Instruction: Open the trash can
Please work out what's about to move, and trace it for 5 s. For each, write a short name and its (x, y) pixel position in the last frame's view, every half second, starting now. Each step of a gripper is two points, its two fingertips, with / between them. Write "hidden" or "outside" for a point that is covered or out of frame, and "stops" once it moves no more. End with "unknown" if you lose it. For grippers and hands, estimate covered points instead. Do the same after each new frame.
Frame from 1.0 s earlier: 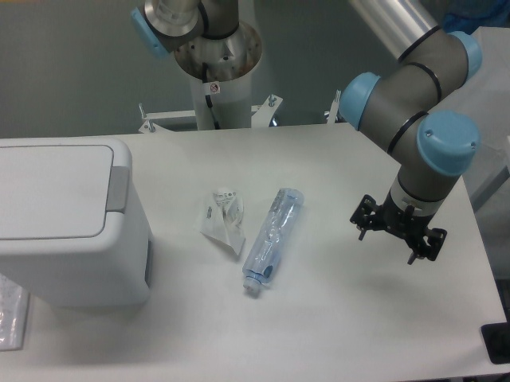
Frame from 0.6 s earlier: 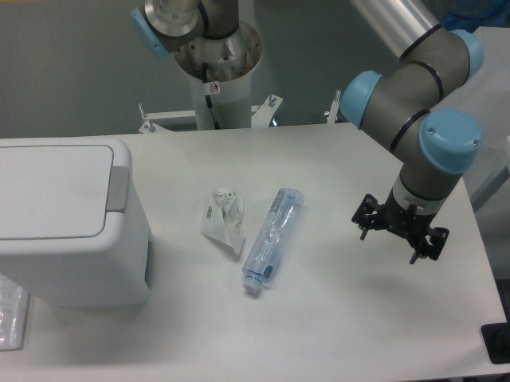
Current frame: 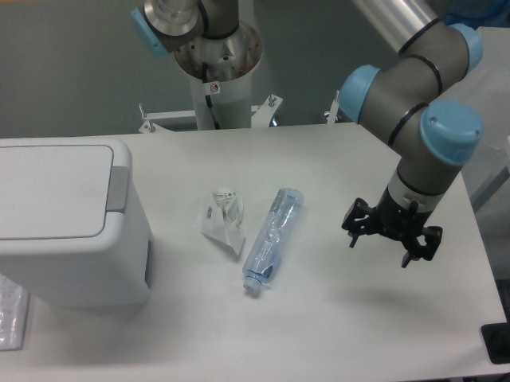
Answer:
white trash can lid: (54, 192) (54, 192) (54, 192) (54, 192) (54, 192) (52, 189) (29, 161) hidden hidden hidden hidden
gripper: (402, 262)/(355, 244) (383, 266)/(328, 251) (276, 246)/(218, 222) (213, 204)/(158, 176) (184, 213)/(131, 185) (181, 215)/(127, 187) (177, 222)/(125, 194) (176, 221)/(124, 195) (200, 225)/(143, 199) (307, 274)/(249, 260) (366, 279)/(313, 264)

